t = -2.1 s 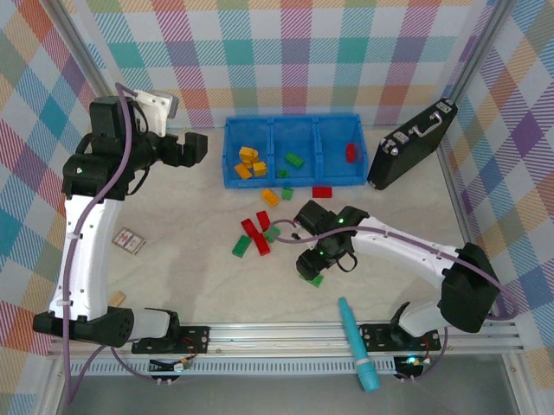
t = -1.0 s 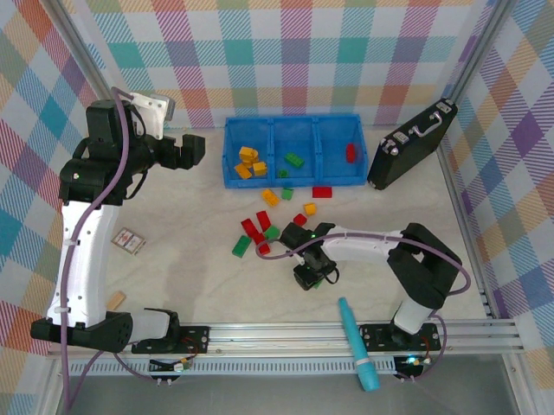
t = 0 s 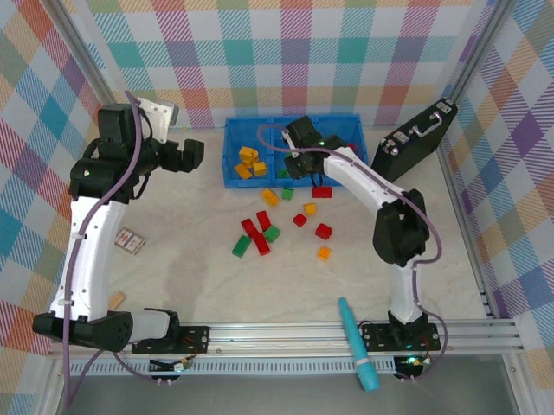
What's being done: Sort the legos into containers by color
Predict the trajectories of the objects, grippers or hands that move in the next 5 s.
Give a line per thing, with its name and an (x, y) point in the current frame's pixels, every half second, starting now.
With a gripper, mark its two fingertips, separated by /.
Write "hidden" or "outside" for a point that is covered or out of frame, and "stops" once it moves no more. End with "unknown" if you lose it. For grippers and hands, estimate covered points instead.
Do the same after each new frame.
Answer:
square red lego brick: (324, 231) (324, 231) (324, 231) (324, 231) (324, 231) (324, 231) (323, 232) hidden hidden (334, 160) hidden
robot's right gripper: (294, 169)/(302, 166) (286, 158)/(295, 154) (285, 159)/(299, 153) (309, 181)/(328, 179) (319, 223)/(341, 231) (314, 223)/(333, 233) (321, 229)/(332, 234) (341, 169)/(353, 172) (339, 153)/(351, 154) (333, 154)/(348, 155) (329, 157)/(355, 159)

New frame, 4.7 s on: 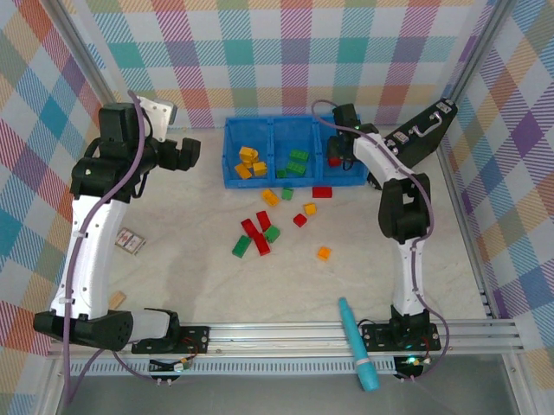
long red lego brick: (322, 192) (322, 192) (322, 192) (322, 192) (322, 192) (326, 198) (334, 203) (352, 235) stops
robot's right gripper: (334, 152)/(351, 154) (318, 178)/(346, 178) (311, 188)/(338, 187) (310, 192)/(337, 191) (312, 189)/(335, 188) (316, 188)/(333, 188) (325, 198)/(342, 197) (327, 158)/(344, 157) (351, 205)/(371, 212) (356, 232)/(369, 247) (351, 228)/(361, 244)

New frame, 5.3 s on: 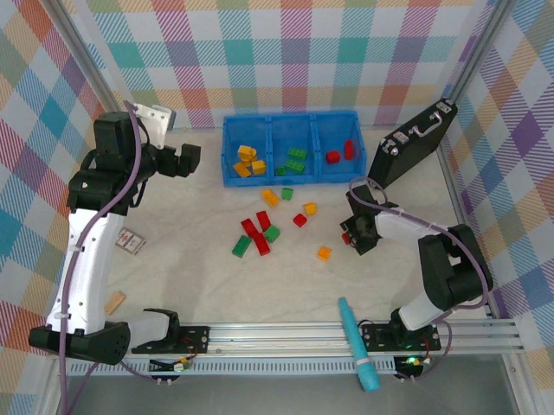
long red lego brick: (352, 235) (357, 239) hidden hidden (336, 147) hidden hidden (332, 140) stops
long yellow lego brick: (270, 197) (270, 197) (270, 197) (270, 197) (270, 197) (270, 197) (270, 197) (269, 198) (265, 200) (258, 189) (250, 169)
robot's left gripper: (154, 137)/(192, 148) (153, 138)/(191, 148) (145, 138)/(184, 145) (161, 154)/(196, 153) (222, 195)/(251, 188) (245, 197)/(268, 186) (256, 196)/(277, 186) (257, 202)/(274, 194) (258, 203)/(267, 200) (250, 198)/(258, 196) (231, 151)/(240, 149)
robot's right gripper: (349, 231)/(359, 246) (351, 236)/(358, 242) (343, 165)/(352, 167) (328, 146)/(336, 145) (331, 138)/(340, 137) (325, 149)/(340, 146) (326, 139)/(341, 137) (335, 138)/(349, 138) (337, 138)/(351, 138) (322, 147)/(338, 147) (286, 173)/(302, 173)

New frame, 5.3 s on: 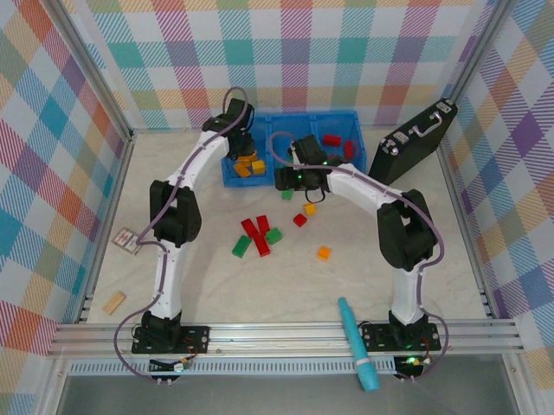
square green lego brick: (287, 194) hidden hidden hidden hidden hidden hidden (296, 154) (294, 156) (293, 157) (291, 159)
robot's left gripper: (235, 150)/(244, 149) (230, 145)/(250, 144) (190, 97)/(220, 97) (145, 106)/(186, 108) (103, 122)/(156, 134) (119, 136)/(167, 151) (134, 149)/(178, 163) (174, 187)/(209, 193) (236, 195)/(266, 203) (283, 195)/(310, 199) (297, 208)/(321, 206)
robot's right gripper: (279, 183)/(296, 182) (275, 191)/(293, 189) (277, 190)/(295, 188) (279, 188)/(297, 186) (285, 191)/(294, 190) (295, 184)/(304, 183) (287, 133)/(296, 131) (290, 144)/(299, 142) (284, 150)/(300, 145) (311, 120)/(335, 110) (336, 161)/(364, 153)

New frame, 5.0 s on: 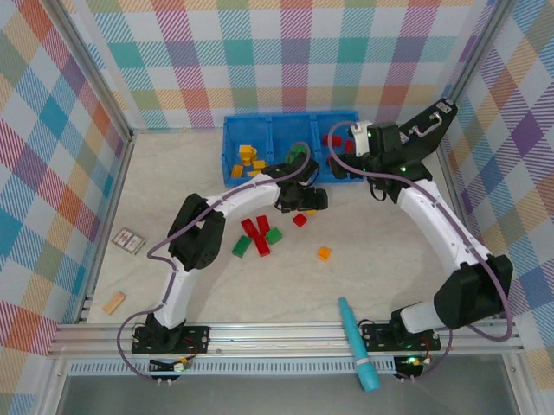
square yellow lego brick: (310, 208) (310, 208) (310, 208) (305, 211) hidden hidden hidden hidden (244, 148) stops
robot's left gripper: (297, 208)/(321, 206) (299, 210)/(321, 207) (304, 210)/(316, 208) (303, 210)/(311, 209) (286, 179)/(295, 178) (246, 149)/(254, 147) (241, 157)/(253, 153) (235, 149)/(255, 144) (177, 150)/(206, 144) (179, 200)/(207, 198) (188, 231)/(215, 228)
robot's right gripper: (336, 161)/(364, 154) (341, 182)/(367, 178) (340, 191)/(364, 188) (338, 210)/(362, 210) (328, 240)/(349, 245) (312, 244)/(334, 253) (310, 247)/(330, 256) (321, 250)/(329, 254) (310, 183)/(320, 184) (278, 146)/(287, 144) (248, 153)/(254, 148)

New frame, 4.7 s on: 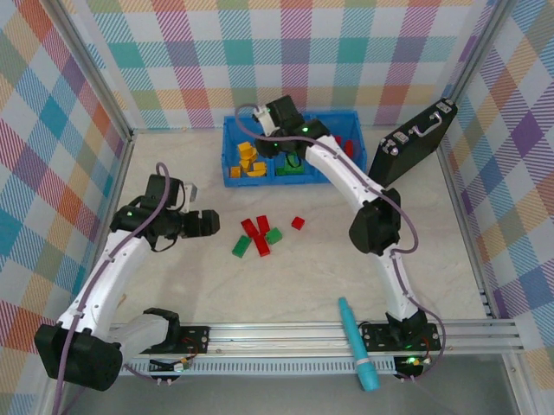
long green lego brick: (241, 246) (241, 246) (241, 246) (246, 239) (252, 227) (259, 214) hidden hidden hidden hidden (298, 154)
robot's left gripper: (187, 226)/(214, 223) (193, 239)/(219, 234) (208, 247)/(234, 246) (225, 250)/(247, 253) (239, 247)/(247, 248) (253, 225)/(261, 227) (283, 173)/(290, 174) (283, 165)/(290, 166) (277, 157)/(292, 158) (272, 131)/(290, 132) (206, 114)/(231, 116)
robot's right gripper: (261, 146)/(268, 142) (246, 155)/(252, 149) (244, 166)/(254, 154) (245, 152)/(258, 135) (280, 158)/(295, 143) (316, 190)/(337, 177) (328, 223)/(351, 216) (326, 243)/(348, 238) (313, 247)/(334, 241) (291, 240)/(312, 232) (267, 239)/(287, 230)

